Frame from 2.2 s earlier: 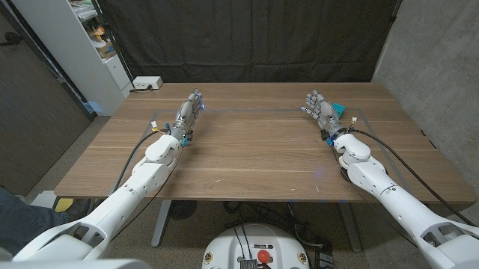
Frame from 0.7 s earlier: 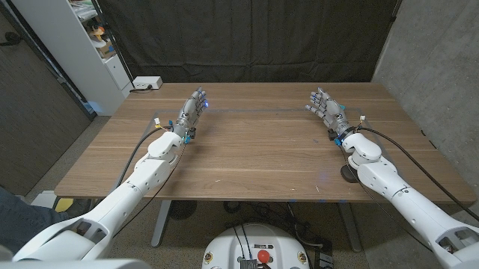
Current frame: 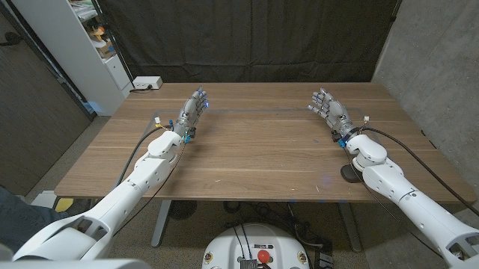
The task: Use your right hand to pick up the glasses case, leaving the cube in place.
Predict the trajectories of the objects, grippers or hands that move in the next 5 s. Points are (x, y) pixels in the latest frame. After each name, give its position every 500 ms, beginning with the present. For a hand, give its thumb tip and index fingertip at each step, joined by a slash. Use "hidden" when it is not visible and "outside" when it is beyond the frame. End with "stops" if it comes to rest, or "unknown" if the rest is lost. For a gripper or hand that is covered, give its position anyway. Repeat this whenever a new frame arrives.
right robot hand: (308, 106)/(321, 89) (309, 108)/(322, 90) (310, 108)/(323, 90) (310, 107)/(325, 90) (312, 107)/(326, 90) (313, 107)/(328, 90) (315, 107)/(330, 90) (316, 107)/(332, 91) stops

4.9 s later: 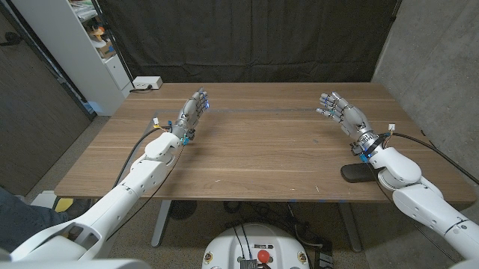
left robot hand: (206, 93)/(202, 88) (207, 93)/(204, 88) (209, 93)/(206, 88) (209, 93)/(207, 88) (210, 93)/(208, 88) (211, 93)/(209, 88) (211, 93)/(208, 88) (211, 94)/(208, 89) (212, 95)/(209, 90) (214, 94)/(212, 89) (216, 94)/(215, 88)
right robot hand: (317, 110)/(333, 93) (320, 111)/(338, 95) (324, 113)/(342, 96) (329, 115)/(347, 99) (333, 117)/(352, 101) (337, 119)/(355, 104) (340, 122)/(356, 107) (342, 126)/(356, 111) (346, 130)/(358, 116) (353, 133)/(363, 120) (359, 137)/(369, 123)

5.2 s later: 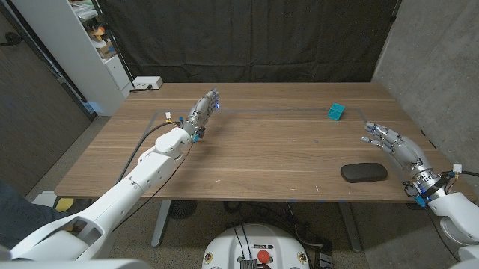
right robot hand: (362, 139)/(371, 125) (366, 143)/(372, 129) (369, 146)/(373, 132) (374, 145)/(374, 134) (376, 145)/(375, 134) (375, 147)/(376, 134) (373, 152)/(375, 136) (372, 155)/(374, 135) (370, 157)/(374, 135) (367, 159)/(372, 136) (364, 162)/(371, 137)

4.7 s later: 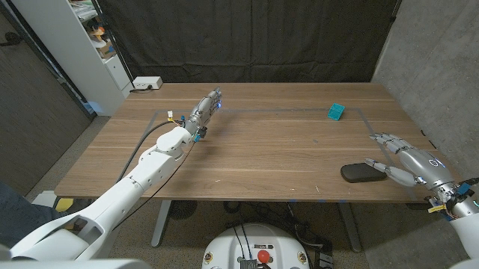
right robot hand: (365, 160)/(372, 136) (364, 164)/(370, 138) (362, 168)/(369, 139) (362, 170)/(367, 141) (362, 174)/(365, 143) (362, 176)/(363, 145) (362, 177)/(362, 146) (363, 178)/(362, 148) (363, 179)/(361, 149) (364, 180)/(362, 151) (365, 183)/(362, 155)

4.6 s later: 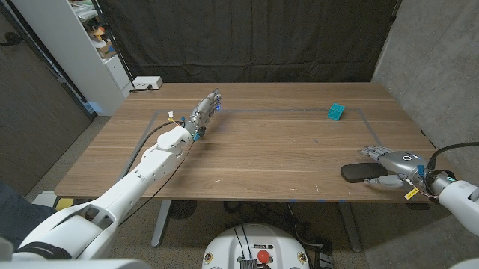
black glasses case: (364, 173) (364, 173) (364, 173) (364, 173) (364, 173) (364, 173) (364, 173) (364, 170) (364, 165) (365, 160) (366, 154)
right robot hand: (364, 181)/(362, 152) (365, 184)/(361, 155) (366, 187)/(361, 159) (365, 185)/(360, 160) (364, 183)/(358, 161) (363, 182)/(358, 162) (363, 182)/(358, 162) (362, 179)/(359, 158) (363, 176)/(360, 155) (364, 171)/(362, 150) (365, 165)/(363, 143)

